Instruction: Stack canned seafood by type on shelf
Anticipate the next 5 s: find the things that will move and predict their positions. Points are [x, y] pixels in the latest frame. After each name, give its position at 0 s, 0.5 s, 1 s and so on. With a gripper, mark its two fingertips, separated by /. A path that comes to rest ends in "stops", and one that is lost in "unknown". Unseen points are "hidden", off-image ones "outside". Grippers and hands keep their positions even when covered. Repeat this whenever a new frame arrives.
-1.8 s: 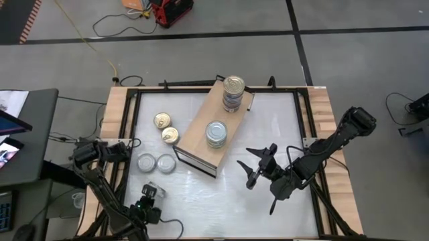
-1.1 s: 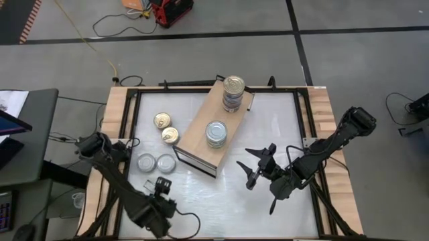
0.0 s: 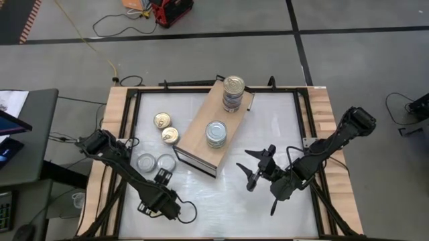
silver can with green label: hidden hidden hidden hidden [219, 136] [220, 131] [218, 127] [224, 124] [242, 127] [260, 129] hidden
robot's left gripper: [157, 183]/[151, 194] [156, 185]/[152, 191] [169, 184]/[166, 191] [199, 136]/[200, 144] [213, 122]/[214, 128] [216, 119]/[218, 124] [214, 123]/[216, 127] [210, 122]/[213, 130] [205, 126]/[208, 135] [194, 120]/[196, 132] [191, 142]/[190, 157]
robot's right gripper: [237, 162]/[245, 150] [237, 163]/[245, 151] [237, 163]/[245, 151] [237, 164]/[245, 151] [238, 164]/[245, 151] [238, 165]/[245, 152] [238, 165]/[245, 153] [238, 167]/[245, 154] [238, 167]/[245, 154] [245, 155]/[254, 144] [264, 150]/[274, 142]

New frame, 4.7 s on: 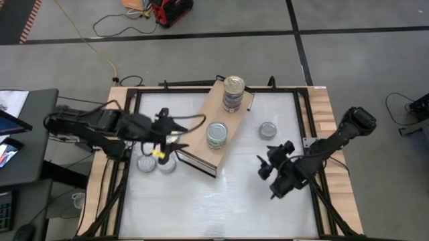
silver can with green label: [267, 131] hidden hidden hidden hidden [270, 134] [263, 140] [260, 143] hidden hidden [262, 141]
robot's left gripper: [189, 131]/[189, 145] [192, 148]/[190, 163] [188, 154]/[184, 168] [184, 152]/[182, 166] [185, 150]/[183, 164] [185, 148]/[183, 162] [185, 147]/[184, 161] [185, 150]/[183, 164] [185, 150]/[183, 163] [183, 148]/[181, 162] [185, 156]/[181, 170]
robot's right gripper: [257, 155]/[266, 145] [266, 142]/[276, 134] [269, 130]/[279, 123] [270, 134]/[277, 125] [274, 137]/[279, 130] [273, 138]/[273, 138] [266, 149]/[267, 149] [260, 159]/[263, 148] [261, 149]/[260, 134] [273, 143]/[269, 131] [272, 146]/[270, 140]

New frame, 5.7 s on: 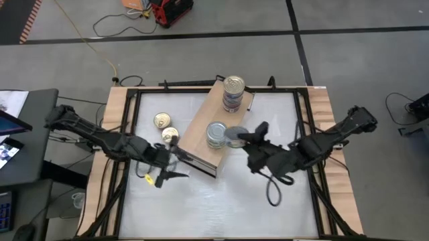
silver can with green label: [236, 137] [219, 130] stops
robot's left gripper: [193, 161]/[189, 175] [181, 139]/[181, 152] [182, 140]/[182, 153] [182, 142]/[181, 155] [182, 142]/[181, 155] [167, 165]/[164, 176] [165, 171]/[164, 179] [164, 166]/[163, 172] [161, 178]/[161, 178] [161, 191]/[161, 191] [165, 176]/[161, 185]
robot's right gripper: [238, 140]/[239, 133] [221, 133]/[220, 128] [220, 136]/[219, 128] [218, 141]/[216, 131] [210, 149]/[209, 139] [232, 161]/[234, 149] [239, 163]/[244, 153] [238, 165]/[243, 154] stops

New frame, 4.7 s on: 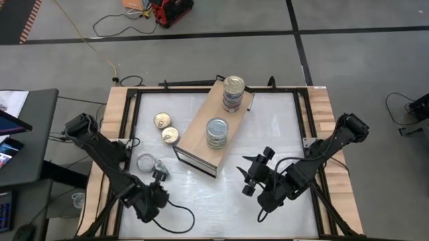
silver can with green label: [162, 168] [160, 168] hidden hidden hidden [191, 174] [202, 150] [203, 127] [200, 129] [200, 131] [199, 135]
robot's left gripper: [164, 194]/[163, 195] [169, 171]/[162, 182] [167, 168]/[160, 178] [163, 166]/[158, 172] [169, 172]/[166, 177] [191, 167]/[188, 174] [200, 144]/[198, 151] [201, 121]/[200, 125] [199, 120]/[196, 124] [198, 122]/[195, 125] [198, 127]/[196, 130]
robot's right gripper: [237, 166]/[243, 156] [236, 168]/[241, 157] [236, 168]/[242, 158] [236, 168]/[242, 158] [238, 170]/[244, 160] [246, 162]/[252, 153] [252, 146]/[256, 137] [233, 144]/[233, 138] [220, 141]/[217, 137] [212, 143]/[207, 145] [207, 134]/[202, 137]

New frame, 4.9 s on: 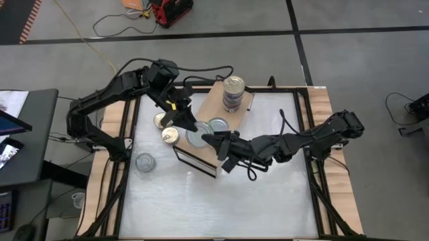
silver can with green label: [198, 135] [201, 136] [203, 137] [209, 133] [214, 130] [219, 128] stops
robot's left gripper: [198, 127]/[195, 130] [200, 125]/[197, 129] [198, 99]/[191, 115] [183, 103]/[180, 122] [191, 122]/[187, 140] [184, 122]/[181, 140] [188, 120]/[185, 138] [188, 113]/[186, 131] [186, 120]/[183, 137] [178, 143]/[174, 160] [176, 172]/[170, 189]
robot's right gripper: [208, 133]/[202, 136] [205, 135]/[202, 136] [208, 139]/[206, 139] [220, 131]/[218, 127] [220, 132]/[218, 126] [220, 134]/[218, 126] [216, 138]/[213, 129] [213, 141]/[210, 132] [211, 148]/[208, 138] [229, 162]/[230, 148] [244, 175]/[248, 160]

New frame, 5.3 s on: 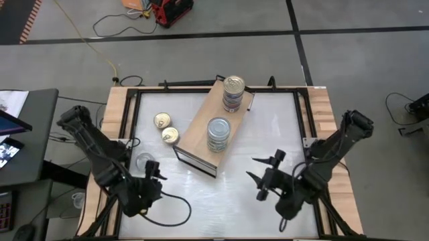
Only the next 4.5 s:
silver can with green label: [145, 162] [145, 162] [145, 162] [145, 161] [145, 161] [145, 166] [145, 170] hidden hidden [144, 173]
robot's left gripper: [167, 180]/[163, 196] [149, 167]/[151, 181] [143, 166]/[144, 174] [142, 166]/[143, 172] [144, 170]/[144, 171] [147, 179]/[147, 179] [150, 186]/[150, 186] [154, 167]/[153, 178] [149, 165]/[147, 178] [145, 172]/[145, 177]
robot's right gripper: [247, 171]/[253, 158] [232, 146]/[240, 134] [233, 147]/[240, 135] [233, 147]/[240, 135] [233, 147]/[240, 135] [232, 147]/[239, 135] [232, 146]/[239, 134] [233, 149]/[240, 137] stops

